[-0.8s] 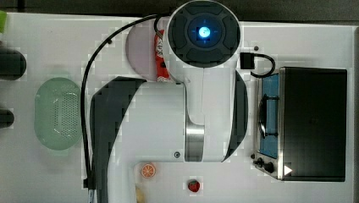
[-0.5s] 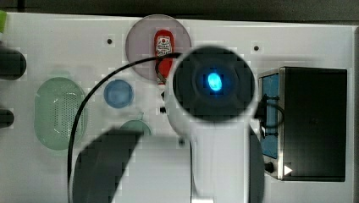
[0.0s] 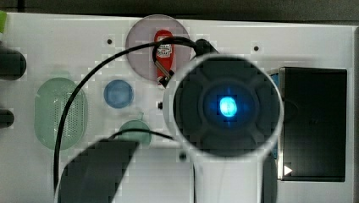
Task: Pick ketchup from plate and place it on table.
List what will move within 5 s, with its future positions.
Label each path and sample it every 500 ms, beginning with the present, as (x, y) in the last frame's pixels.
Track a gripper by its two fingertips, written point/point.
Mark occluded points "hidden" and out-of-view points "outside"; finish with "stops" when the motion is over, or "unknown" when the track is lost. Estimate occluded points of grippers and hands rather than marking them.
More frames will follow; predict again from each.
red ketchup bottle: (164, 56) (164, 56) (164, 56) hidden hidden hidden hidden hidden hidden hidden (217, 63)
gripper: (206, 120)/(176, 89) (193, 99)/(166, 80) (185, 85)/(159, 76) (186, 74)/(160, 69) (181, 65)/(158, 62) (175, 62)/(153, 60) (172, 62)/(155, 60) (173, 58)/(157, 57) (177, 58)/(160, 56) (188, 46)/(166, 40) (218, 75)/(196, 65)

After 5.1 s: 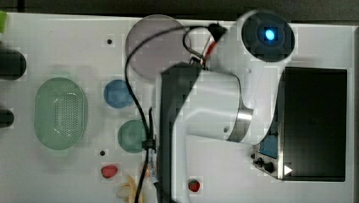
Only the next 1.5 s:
red ketchup bottle: (217, 63) (202, 96) hidden (189, 114)
gripper: (220, 87)/(200, 77) (211, 111)/(194, 100) (197, 129)/(182, 122) (200, 128)/(179, 117)

